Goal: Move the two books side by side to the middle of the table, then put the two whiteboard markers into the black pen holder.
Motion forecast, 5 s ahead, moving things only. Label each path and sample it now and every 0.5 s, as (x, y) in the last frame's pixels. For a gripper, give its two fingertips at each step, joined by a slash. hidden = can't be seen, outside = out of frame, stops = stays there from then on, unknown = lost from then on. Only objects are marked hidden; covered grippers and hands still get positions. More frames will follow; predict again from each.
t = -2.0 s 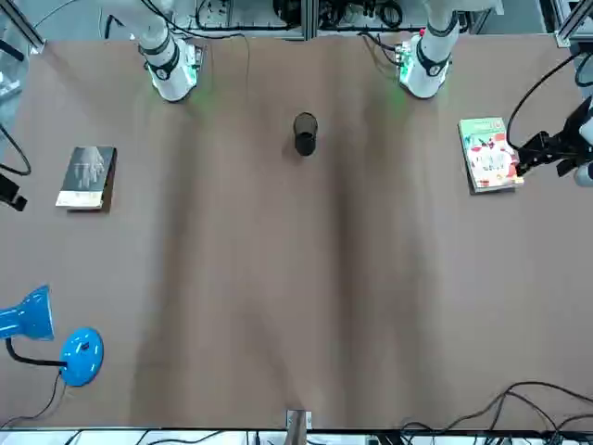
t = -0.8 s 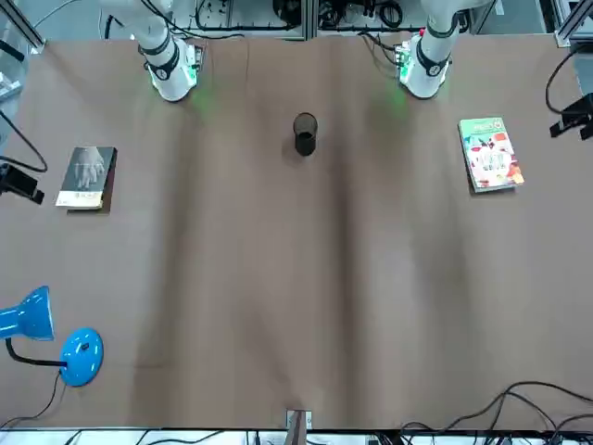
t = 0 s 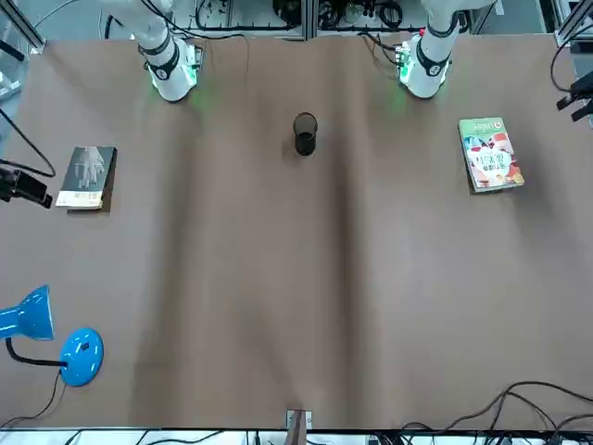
colorful green and pink book: (490, 155) (490, 155) (490, 155) (490, 155) (490, 154) (490, 154) (496, 161) (493, 176) (449, 214) (405, 249) (363, 269)
left gripper: (50, 202)/(11, 200) (55, 202)/(16, 202) (60, 202)/(21, 204) (58, 198)/(27, 204) (53, 194)/(32, 205) (49, 189)/(38, 206) (55, 191)/(49, 210) (63, 193)/(59, 212) (68, 193)/(64, 204) (72, 194)/(69, 199) (72, 193)/(69, 197)
right gripper: (558, 106)/(573, 118) (541, 129)/(553, 141) (523, 153)/(534, 163) (517, 160)/(525, 169) (513, 163)/(519, 169) (509, 166)/(514, 170) (518, 172)/(522, 177) (519, 186)/(522, 191) (474, 228)/(478, 232) (429, 266)/(432, 270) (384, 287)/(388, 291)

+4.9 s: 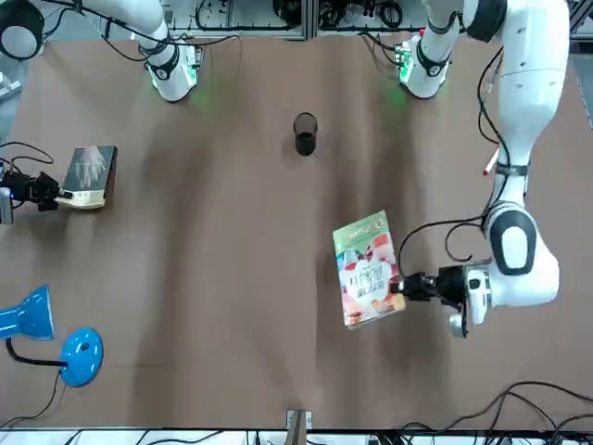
colorful green and pink book: (369, 269) (340, 268) (335, 266) (331, 264) (326, 261) (322, 255) stops
dark book with hand picture: (87, 176) (89, 169) (116, 187) (144, 205) (175, 225) (213, 250) (232, 251) (247, 249) (258, 248) (263, 250) (263, 254)
left gripper: (72, 196)/(69, 199) (70, 184)/(69, 188) (98, 204)/(96, 209) (125, 225)/(123, 230) (156, 248)/(153, 252) (195, 270)/(192, 274) (215, 270)/(212, 274) (230, 268)/(227, 272) (242, 267)/(239, 271) (246, 267)/(243, 273) (241, 268)/(236, 281)
right gripper: (390, 287)/(394, 291) (359, 287)/(362, 291) (354, 285)/(357, 289) (348, 283)/(351, 286) (341, 280)/(345, 283) (336, 274)/(340, 279) (346, 269)/(355, 281) (382, 259)/(399, 272) (424, 248)/(451, 261) (482, 236)/(517, 245) (524, 223)/(565, 228)

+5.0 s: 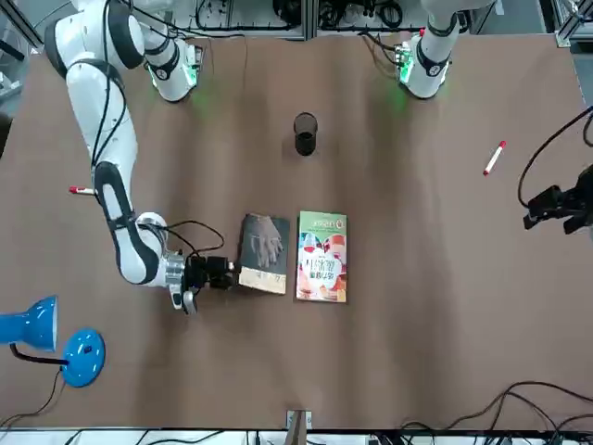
white marker with red cap: (494, 159) (494, 159) (494, 159) (494, 159) (494, 159) (494, 159) (494, 159) (494, 159) (500, 163) (505, 173) (495, 177)
blue desk lamp: (53, 341) (53, 341) (50, 338) (44, 325) stops
left gripper: (241, 268)/(236, 281) (204, 280)/(198, 299) (143, 272)/(128, 292) (118, 244)/(102, 259) (124, 233)/(109, 240) (101, 230)/(91, 225) (84, 224)/(78, 215) (82, 216)/(79, 204) (80, 204)/(80, 193) (80, 199)/(80, 190) (81, 196)/(80, 188)
right gripper: (524, 223)/(565, 228) (546, 203)/(588, 205) (542, 175)/(584, 179) (528, 150)/(560, 168) (516, 146)/(542, 168) (511, 147)/(532, 171) (497, 153)/(511, 170) (494, 154)/(504, 166) (499, 158)/(506, 164) (506, 167)/(511, 172) (498, 174)/(503, 178)

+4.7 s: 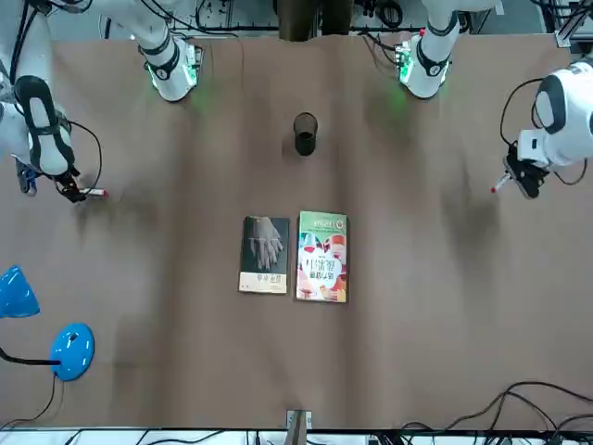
white marker with red cap: (507, 178) (487, 176) (461, 171) (414, 150) (381, 133) (358, 119) (335, 105) (327, 104) (322, 108) (316, 115) (308, 131)
white marker with red cap: (88, 191) (90, 187) (93, 184) (99, 189) (110, 190) (123, 189) (136, 188) (160, 193) (187, 199) (202, 205) (200, 210)
left gripper: (81, 197)/(81, 189) (82, 195)/(80, 188) (84, 194)/(81, 187) (91, 198)/(87, 193) (102, 200)/(99, 195) (116, 200)/(115, 195) (131, 200)/(130, 195) (156, 206)/(155, 201) (183, 214)/(183, 209) (199, 221)/(199, 215) (197, 225)/(197, 221)
right gripper: (509, 172)/(514, 176) (491, 175)/(496, 180) (467, 172)/(472, 177) (419, 145)/(423, 149) (385, 125)/(389, 130) (362, 111)/(364, 115) (338, 96)/(340, 101) (330, 96)/(331, 101) (325, 100)/(326, 105) (321, 100)/(322, 108) (319, 95)/(319, 112)

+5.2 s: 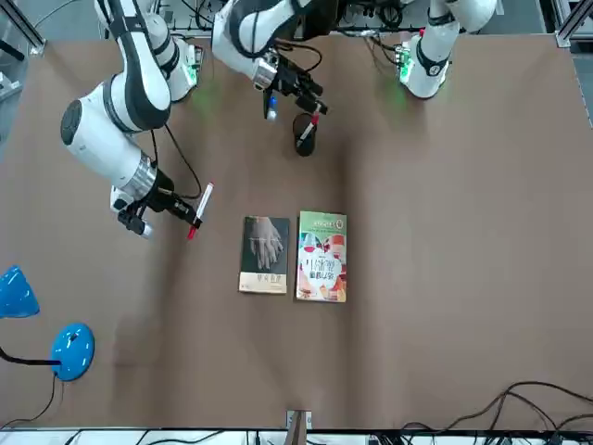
white marker with red cap: (200, 211) (199, 212) (217, 206) (238, 192) (260, 177) (278, 160) (290, 141) (303, 127) (306, 131) stops
left gripper: (197, 226)/(197, 222) (196, 228)/(196, 223) (217, 221)/(214, 216) (239, 203)/(237, 197) (262, 182)/(261, 175) (280, 162)/(280, 154) (292, 141)/(291, 134) (304, 126)/(303, 116) (307, 130)/(305, 110) (309, 134)/(306, 104) (304, 146)/(303, 110)
right gripper: (322, 91)/(325, 111) (357, 105)/(362, 113) (433, 120)/(417, 122) (466, 143)/(466, 144) (489, 167)/(513, 169) (502, 190)/(546, 193) (505, 193)/(548, 197) (513, 193)/(556, 197) stops

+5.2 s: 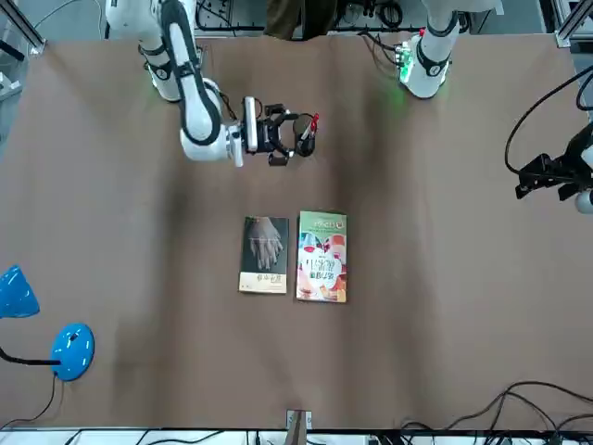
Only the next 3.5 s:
left gripper: (300, 152)/(301, 116) (263, 193)/(261, 152) (198, 193)/(185, 178) (133, 193)/(109, 205) (93, 199)/(59, 219) (97, 233)/(62, 243) (73, 198)/(36, 207) (70, 196)/(31, 202)

